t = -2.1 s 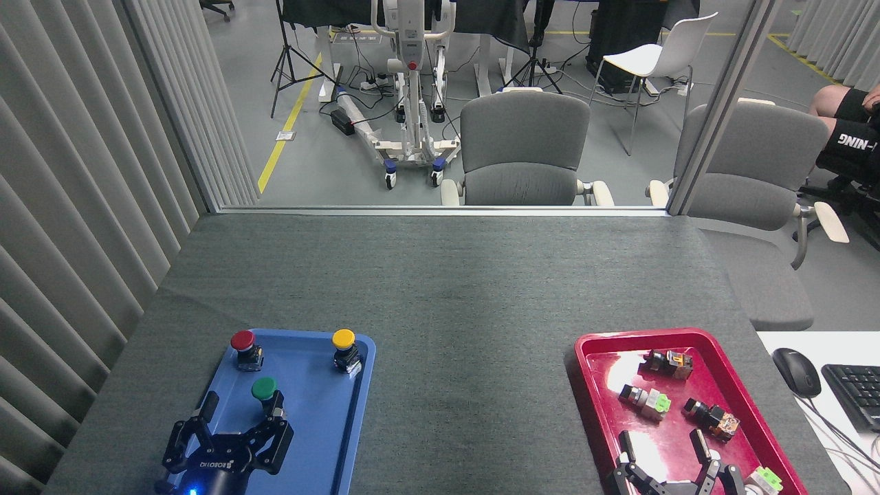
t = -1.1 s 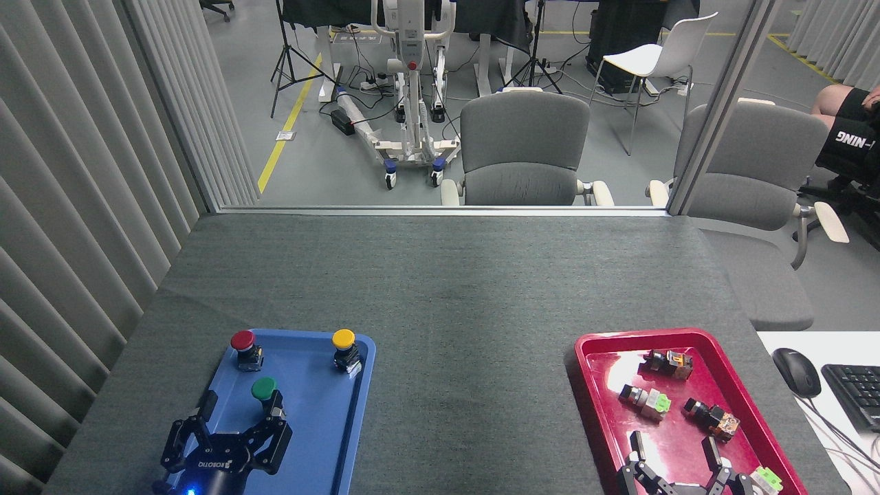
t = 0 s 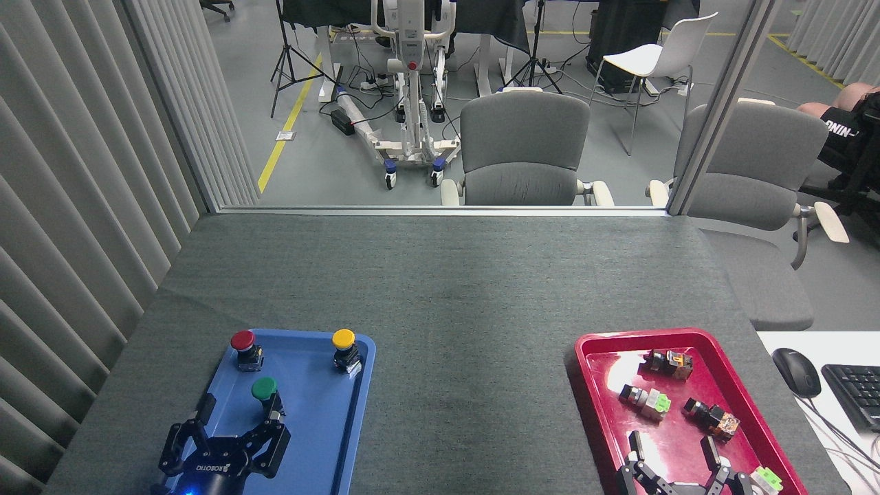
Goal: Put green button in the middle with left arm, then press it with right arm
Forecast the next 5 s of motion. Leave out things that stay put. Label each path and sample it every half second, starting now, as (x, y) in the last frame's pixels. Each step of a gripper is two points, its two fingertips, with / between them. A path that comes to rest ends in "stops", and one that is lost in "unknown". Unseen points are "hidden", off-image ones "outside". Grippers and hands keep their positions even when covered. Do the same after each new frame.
green push button: (268, 399) (268, 399) (268, 399) (268, 399) (268, 399) (274, 400) (408, 391) (469, 412) (472, 420) stops
robot's left gripper: (212, 390)/(272, 390) (208, 399)/(268, 395) (226, 415)/(283, 403) (232, 408)/(286, 394) (244, 396)/(287, 385) (275, 388)/(275, 388) (411, 360)/(411, 360) (485, 401)/(485, 402) (456, 397)/(501, 427) (371, 377)/(422, 399) (240, 383)/(298, 387)
robot's right gripper: (702, 434)/(635, 431) (702, 434)/(634, 431) (702, 431)/(635, 430) (702, 432)/(635, 431) (700, 430)/(632, 429) (699, 430)/(632, 429) (698, 429)/(631, 428) (699, 431)/(632, 429) (685, 427)/(626, 427) (622, 409)/(617, 410) (548, 389)/(546, 390)

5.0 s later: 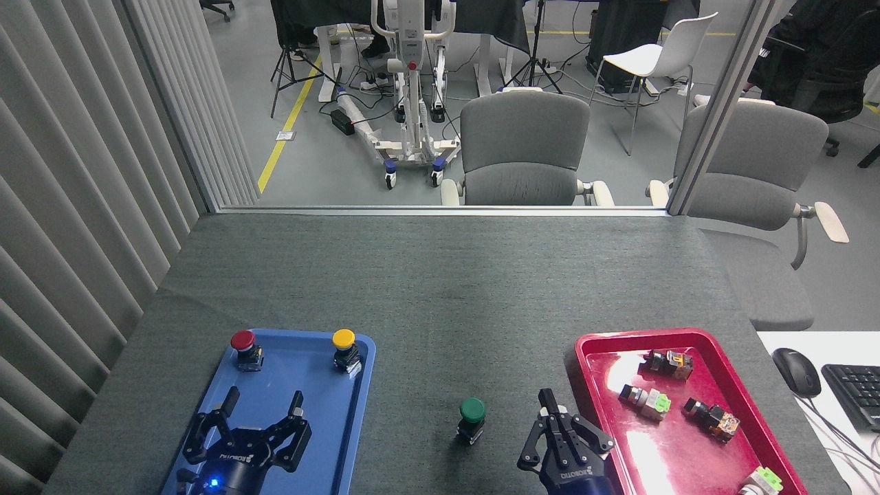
robot's left gripper: (237, 384)/(295, 387) (226, 386)/(284, 386) (221, 386)/(280, 385) (220, 382)/(279, 381) (214, 375)/(274, 375) (212, 381)/(273, 380) (209, 384)/(270, 383) (213, 379)/(273, 380) (223, 380)/(282, 382) (216, 367)/(274, 368) (214, 373)/(273, 375)
robot's right gripper: (544, 389)/(542, 389) (505, 397)/(503, 397) (496, 404)/(493, 405) (483, 401)/(479, 402) (477, 407)/(472, 408) (519, 392)/(463, 402) (580, 385)/(519, 387) (677, 449)/(611, 446) (661, 431)/(597, 432) (656, 429)/(593, 430) (652, 430)/(590, 431)

